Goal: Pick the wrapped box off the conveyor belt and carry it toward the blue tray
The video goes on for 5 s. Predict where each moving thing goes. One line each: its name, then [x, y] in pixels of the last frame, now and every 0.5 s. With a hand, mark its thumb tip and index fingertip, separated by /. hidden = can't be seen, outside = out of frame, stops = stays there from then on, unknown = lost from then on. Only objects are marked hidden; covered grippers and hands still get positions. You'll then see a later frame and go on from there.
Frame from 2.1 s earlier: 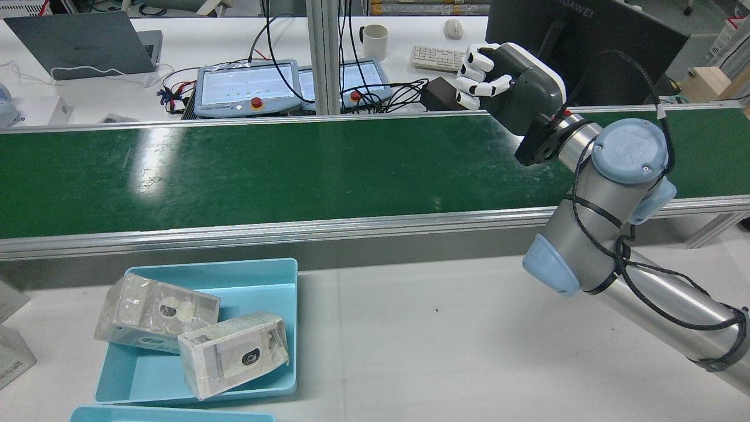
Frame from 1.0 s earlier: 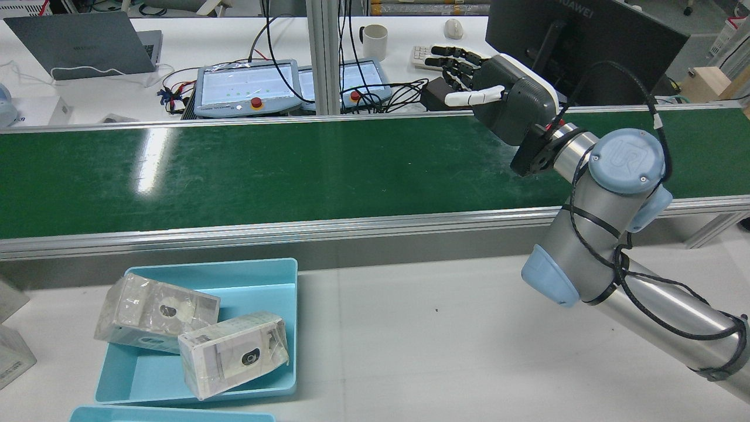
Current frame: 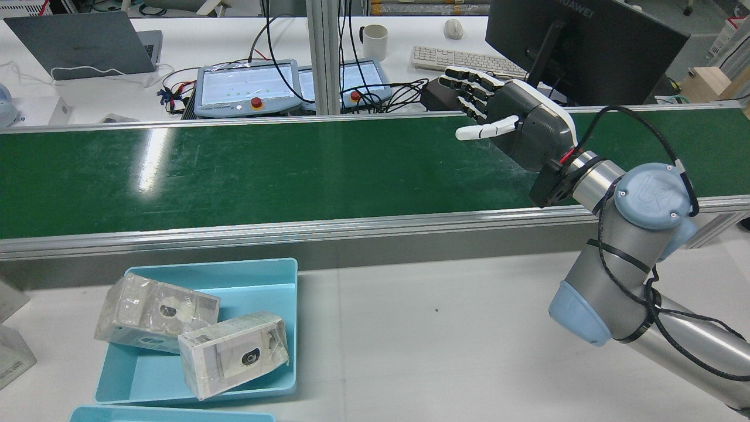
white plastic-wrapped box: hidden hidden hidden hidden hidden hidden [5, 184] [9, 179] [16, 172] [23, 166] [35, 162]

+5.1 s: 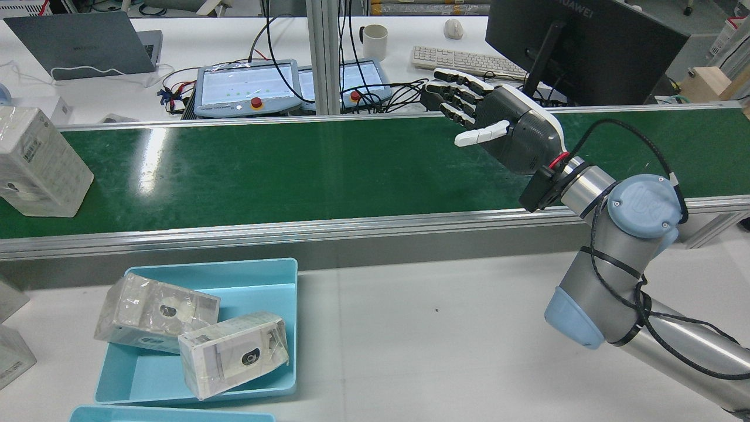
white plastic-wrapped box: [36, 162] [50, 160] [63, 159] [82, 158] [102, 157] [123, 156] [142, 155] [162, 155] [182, 154] [201, 153] [220, 152]

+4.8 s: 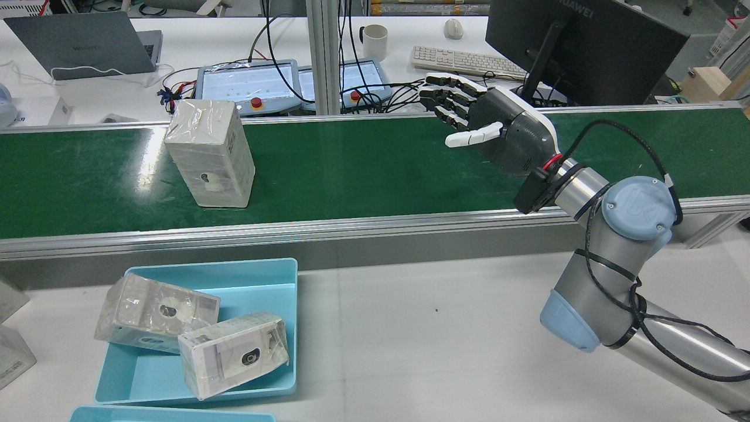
white plastic-wrapped box: [211, 152] [230, 151] [249, 150] [267, 150] [286, 149] [305, 148] [323, 148] [333, 147] [328, 147] [303, 160] [253, 210]
five-fingered robot hand: [445, 141]/[425, 80] [445, 142]/[424, 80] [438, 149]/[419, 88] [408, 161]/[395, 100] [376, 162]/[369, 103] [356, 166]/[351, 99] [341, 168]/[341, 104] [325, 162]/[336, 104] [325, 171]/[324, 102] [304, 191]/[298, 108] [256, 246]/[243, 159]

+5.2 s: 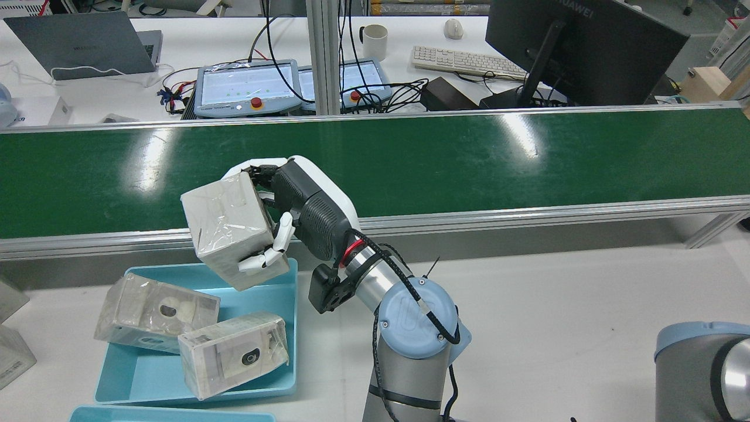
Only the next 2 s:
white plastic-wrapped box: [234, 230] [218, 255] [218, 277] [234, 287] [234, 287]
five-fingered robot hand: [239, 267]/[223, 181] [216, 285]/[195, 188] [194, 288]/[174, 186] [220, 243]/[211, 173] [288, 190]/[285, 168]

